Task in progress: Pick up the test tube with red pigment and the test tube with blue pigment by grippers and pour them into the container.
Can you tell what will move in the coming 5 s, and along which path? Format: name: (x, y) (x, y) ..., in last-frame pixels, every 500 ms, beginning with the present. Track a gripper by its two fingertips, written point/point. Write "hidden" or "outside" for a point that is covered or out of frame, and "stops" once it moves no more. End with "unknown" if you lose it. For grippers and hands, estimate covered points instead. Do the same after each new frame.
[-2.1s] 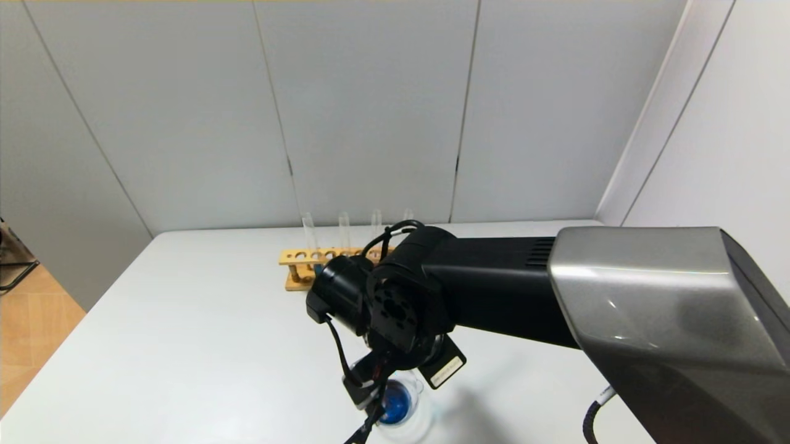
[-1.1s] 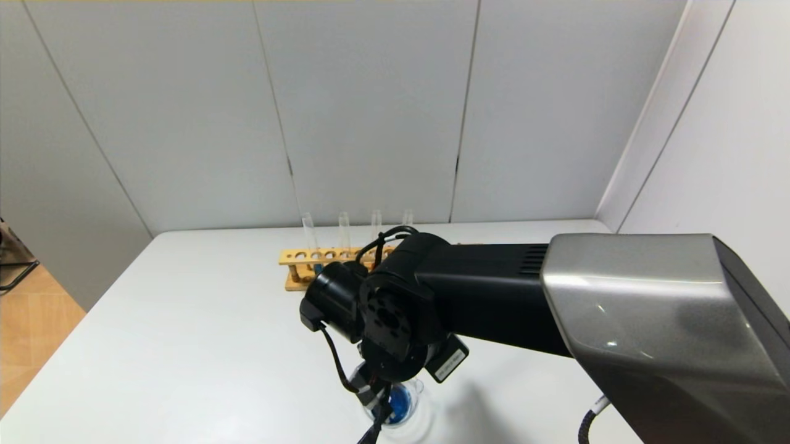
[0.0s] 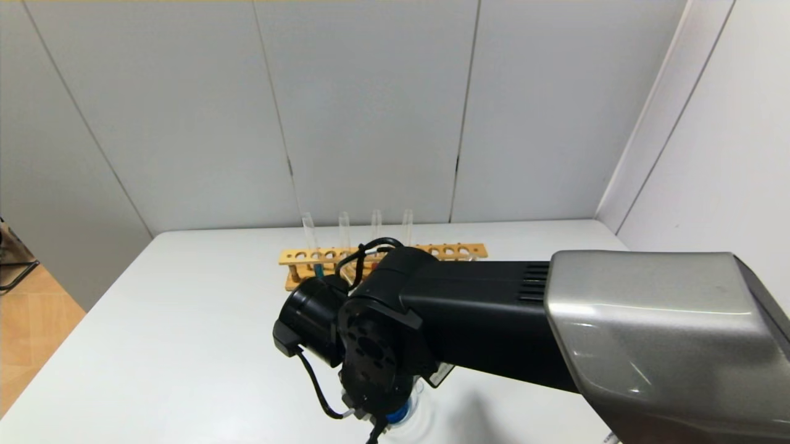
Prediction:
robot's right gripper: (421, 320)/(412, 312) (420, 316)/(411, 308) (417, 314)/(408, 306) (417, 309)/(408, 302) (416, 305)/(406, 298) (411, 310)/(403, 301) (397, 342)/(397, 328) (317, 250)/(329, 244) (346, 230)/(357, 227) (367, 254)/(377, 251) (369, 272)/(378, 269)

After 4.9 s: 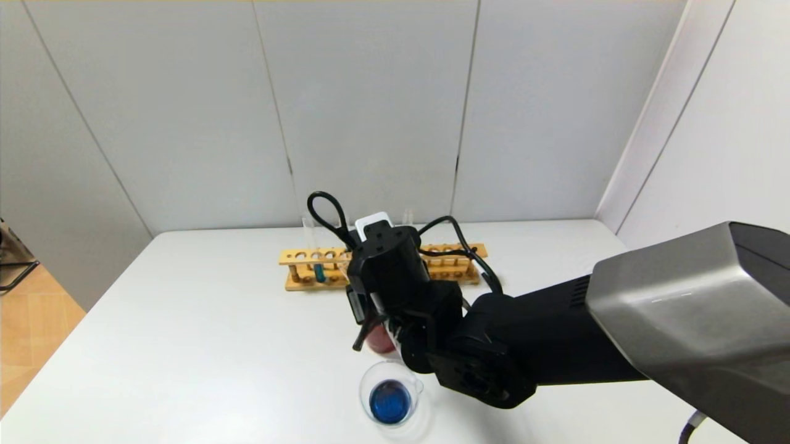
robot's right gripper: (369, 269)/(379, 266) (359, 281)/(369, 277) (346, 296)/(355, 290) (348, 290)/(358, 285) (358, 275)/(367, 270) (357, 281)/(366, 276) (347, 280)/(372, 267) (332, 281)/(386, 253) (337, 213)/(400, 184) (528, 16)/outside outside

